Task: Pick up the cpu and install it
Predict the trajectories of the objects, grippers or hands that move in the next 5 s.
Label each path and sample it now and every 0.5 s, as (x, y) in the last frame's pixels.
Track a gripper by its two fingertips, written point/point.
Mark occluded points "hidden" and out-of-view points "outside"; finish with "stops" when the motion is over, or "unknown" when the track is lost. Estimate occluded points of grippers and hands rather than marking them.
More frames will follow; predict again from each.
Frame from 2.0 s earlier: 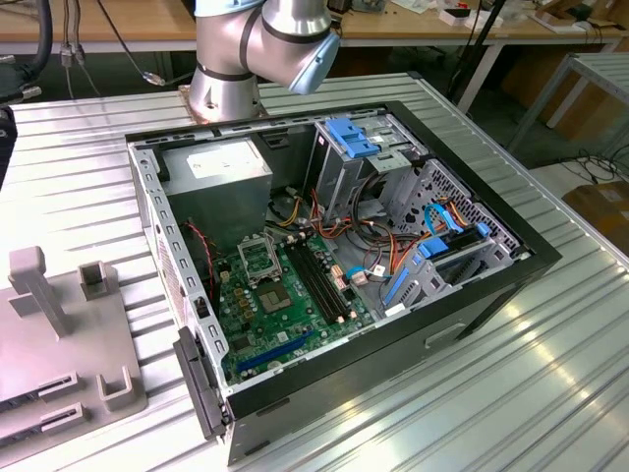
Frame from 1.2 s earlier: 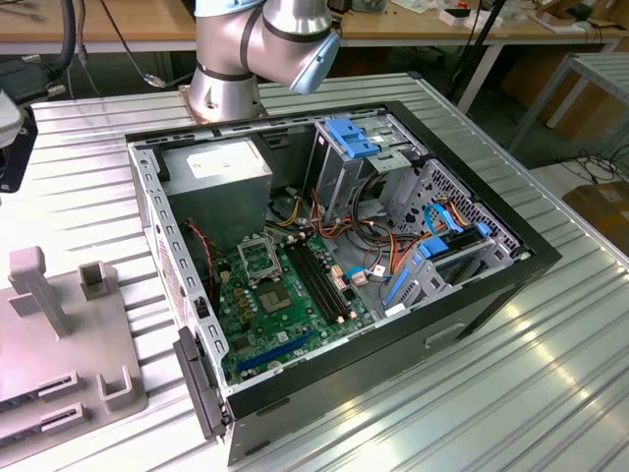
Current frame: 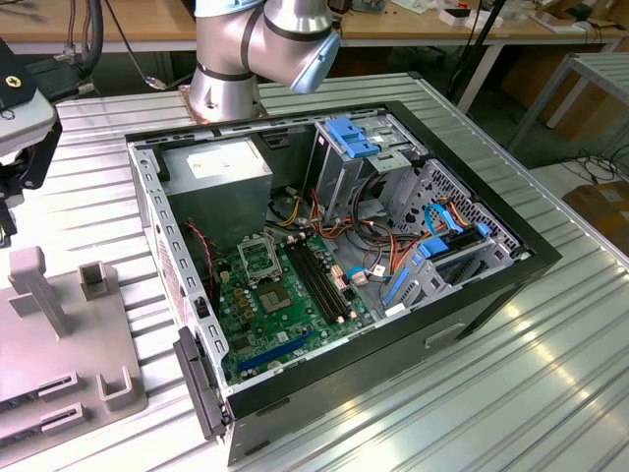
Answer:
silver square CPU: hidden (0, 233) (0, 231) (1, 230) (6, 229) (10, 229) (15, 228) (20, 227) (25, 225) (31, 224) (37, 223)
gripper: (7, 226)/outside (12, 225)/outside (19, 223)/outside (25, 222)/outside (30, 221)/outside (35, 221)/outside (39, 220)/outside (45, 219)/outside (49, 218)/(2, 226) (55, 217)/(7, 225) (60, 216)/(14, 224)

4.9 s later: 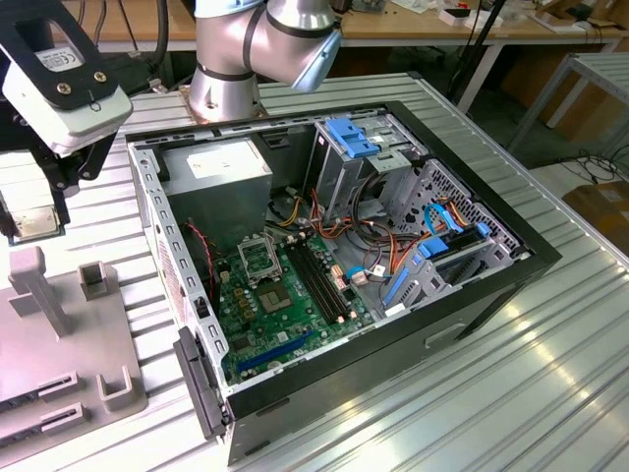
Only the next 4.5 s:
silver square CPU: (35, 223) (41, 222) (46, 221) (52, 220) (56, 219) (62, 218) (68, 216) (74, 215) (79, 214) (84, 213)
gripper: (59, 216)/(13, 224) (64, 215)/(18, 223) (69, 214)/(23, 222) (74, 213)/(29, 221) (79, 212)/(34, 220) (84, 211)/(40, 219) (89, 210)/(45, 218) (94, 209)/(50, 217) (99, 208)/(56, 216) (107, 207)/(64, 214)

